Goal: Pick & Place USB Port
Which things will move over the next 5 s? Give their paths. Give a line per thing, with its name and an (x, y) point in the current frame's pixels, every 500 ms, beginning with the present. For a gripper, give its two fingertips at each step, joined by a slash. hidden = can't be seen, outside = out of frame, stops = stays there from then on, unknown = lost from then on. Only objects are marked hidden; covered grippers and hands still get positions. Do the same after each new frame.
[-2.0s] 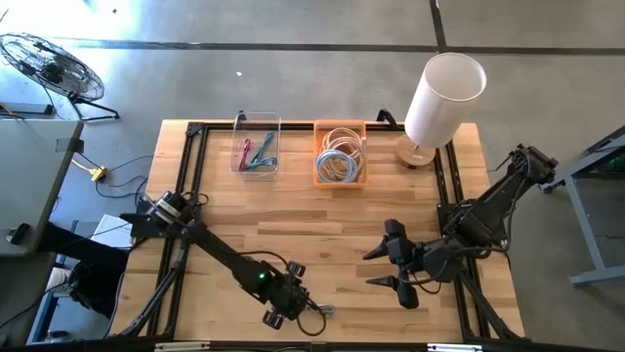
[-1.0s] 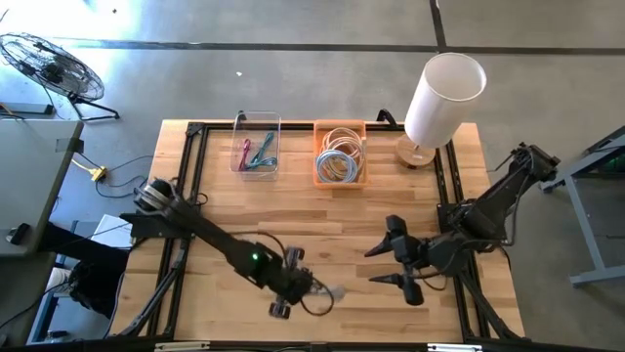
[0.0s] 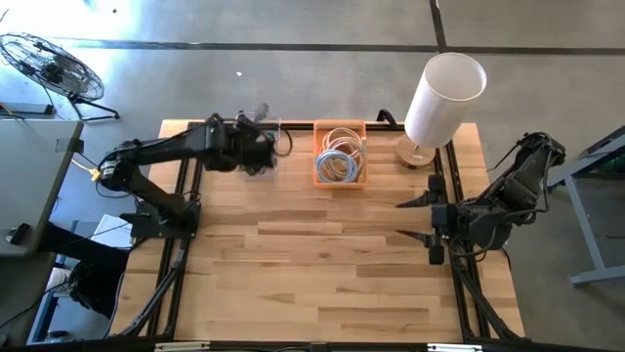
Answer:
gray USB cable: (255, 123) (256, 149) stops
robot's left gripper: (240, 136)/(240, 136) (253, 146)/(253, 146) (246, 147)/(248, 149) (265, 144)/(268, 150) (237, 144)/(237, 144) (210, 147)/(210, 147) (206, 160)/(206, 160) (221, 179)/(221, 179) (235, 194)/(235, 194) (244, 206)/(244, 206) (244, 206)/(244, 206)
robot's right gripper: (396, 232)/(396, 210) (395, 224)/(397, 202) (395, 217)/(399, 195) (397, 206)/(402, 184) (443, 139)/(443, 138) (456, 140)/(456, 140) (441, 174)/(441, 174) (427, 189)/(427, 189) (414, 207)/(414, 207) (405, 221)/(405, 221) (396, 213)/(396, 213)

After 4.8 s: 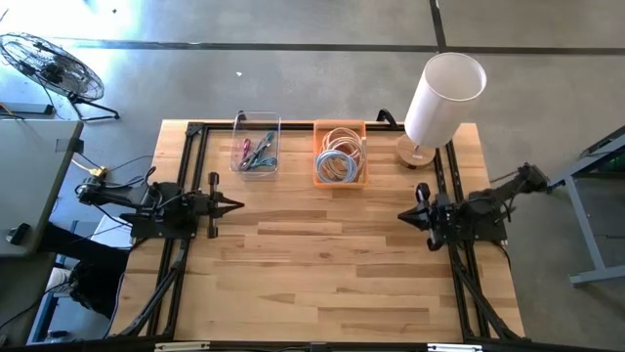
robot's left gripper: (244, 206)/(244, 206) (244, 203)/(244, 203) (243, 218)/(243, 218) (243, 221)/(243, 221) (246, 208)/(246, 208) stops
robot's right gripper: (399, 217)/(399, 217) (395, 208)/(395, 208) (394, 205)/(394, 205) (393, 205)/(393, 205) (392, 195)/(392, 195) stops

